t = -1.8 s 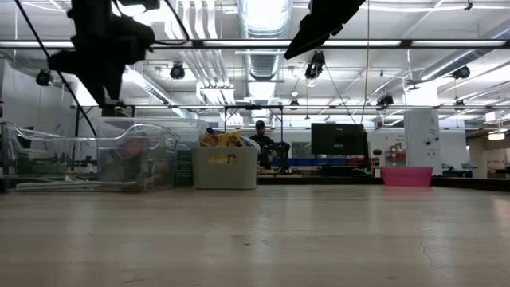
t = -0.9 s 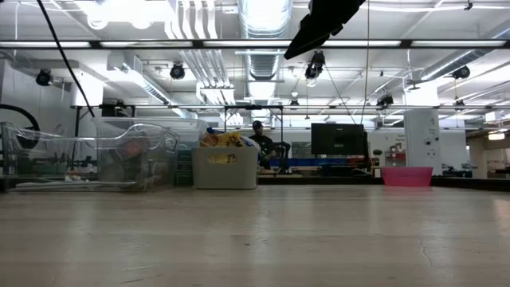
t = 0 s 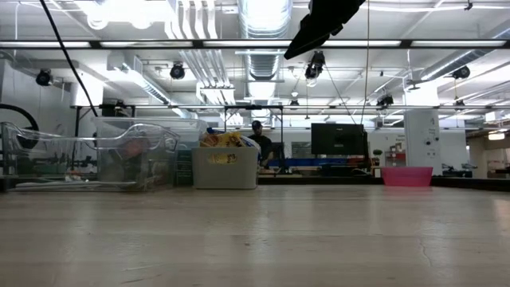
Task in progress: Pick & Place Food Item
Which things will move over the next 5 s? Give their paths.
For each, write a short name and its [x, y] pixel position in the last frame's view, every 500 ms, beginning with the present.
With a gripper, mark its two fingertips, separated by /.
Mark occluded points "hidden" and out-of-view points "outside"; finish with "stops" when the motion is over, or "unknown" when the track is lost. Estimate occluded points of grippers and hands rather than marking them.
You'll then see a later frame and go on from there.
pink-handled metal utensil: hidden hidden hidden hidden hidden hidden hidden hidden hidden [101, 136] [95, 151]
robot's left gripper: outside outside outside outside outside outside [37, 43]/[39, 41] [108, 53]/[109, 53] [119, 89]/[120, 90] [123, 128]/[124, 129] [111, 148]/[111, 149]

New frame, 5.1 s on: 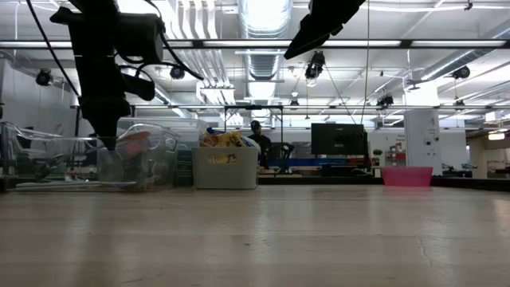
pink-handled metal utensil: [95, 152] [95, 151] [93, 170] [92, 183] stops
robot's left gripper: [112, 148]/[112, 148] [115, 147]/[116, 148] [115, 145]/[117, 149] [127, 133]/[132, 136] [84, 107]/[109, 107] outside/[2, 119] outside outside outside outside outside

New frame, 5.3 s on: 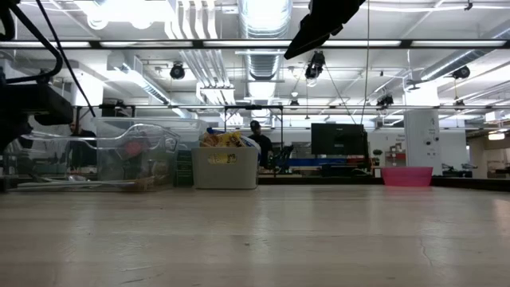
gray-handled metal spoon: hidden hidden hidden hidden hidden hidden [11, 179] [69, 140] [120, 73] [120, 55] [108, 79]
robot's left gripper: outside outside outside outside outside outside outside [74, 144]/[79, 140] [132, 75]/[134, 71] [124, 60]/[125, 57] [113, 79]/[115, 77]

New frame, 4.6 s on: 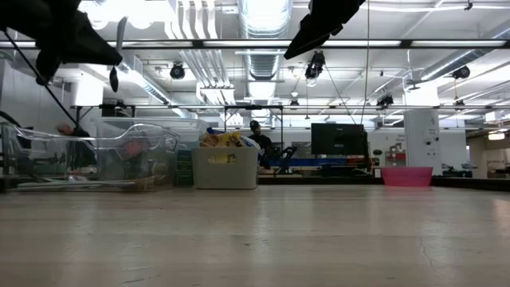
gray-handled metal spoon: [117, 54] [106, 85] [96, 108] [92, 126] [94, 136] [95, 145] [98, 152] [102, 159] [103, 166] [100, 178] [97, 178]
robot's left gripper: [121, 61]/[123, 59] [108, 89]/[110, 87] [96, 111]/[99, 109] [95, 128]/[98, 127] [85, 150]/[88, 150] [96, 142]/[98, 141] [86, 157]/[88, 158] [97, 163]/[98, 163] [99, 166]/[101, 166] [100, 166]/[104, 166] [103, 162]/[110, 162]

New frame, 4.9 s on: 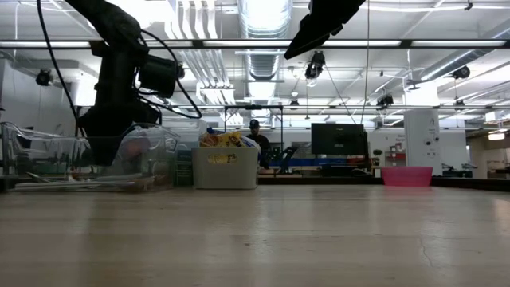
robot's left gripper: [99, 166]/[106, 166] [133, 126]/[141, 120] [158, 70]/[163, 60] [155, 18]/[155, 17] [136, 5]/[136, 5] [106, 19]/[106, 19] [99, 45]/[99, 45] stops
robot's right gripper: [290, 49]/[286, 59] [290, 49]/[286, 59] [290, 49]/[286, 59] [290, 49]/[286, 59] [290, 49]/[286, 59] [290, 49]/[286, 59] [290, 49]/[286, 59] [290, 49]/[286, 59] [268, 26]/[268, 48] [311, 31]/[303, 62] [378, 33]/[359, 64]

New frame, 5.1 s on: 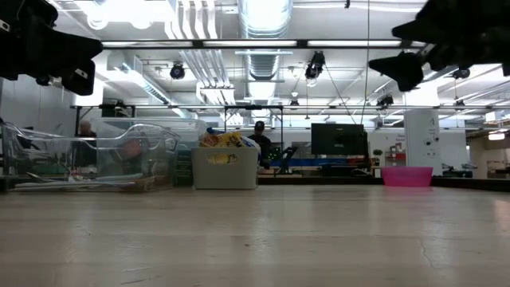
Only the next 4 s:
robot's right gripper: [386, 35]/[366, 66] [416, 40]/[386, 74] [419, 38]/[388, 73] [418, 43]/[388, 75] [415, 29]/[386, 60] stops

